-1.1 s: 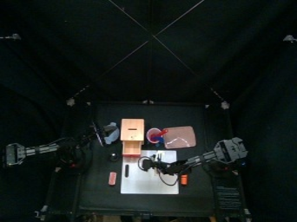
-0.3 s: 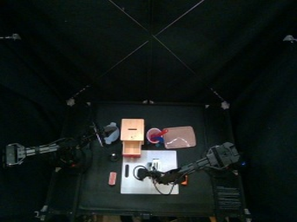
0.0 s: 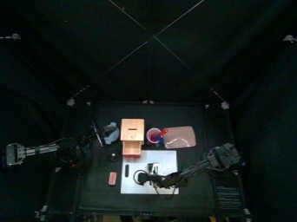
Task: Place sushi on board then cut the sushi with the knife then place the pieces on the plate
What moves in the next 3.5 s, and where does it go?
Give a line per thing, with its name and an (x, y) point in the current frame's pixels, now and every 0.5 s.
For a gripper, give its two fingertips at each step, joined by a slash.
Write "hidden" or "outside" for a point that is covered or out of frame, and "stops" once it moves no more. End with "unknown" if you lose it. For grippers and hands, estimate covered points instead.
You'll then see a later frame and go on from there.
right gripper: (148, 169)/(154, 169) (148, 171)/(155, 171) (158, 163)/(164, 164) (169, 150)/(172, 153) (166, 142)/(169, 145) (164, 134)/(166, 137) (161, 130)/(164, 133) (159, 130)/(162, 133)

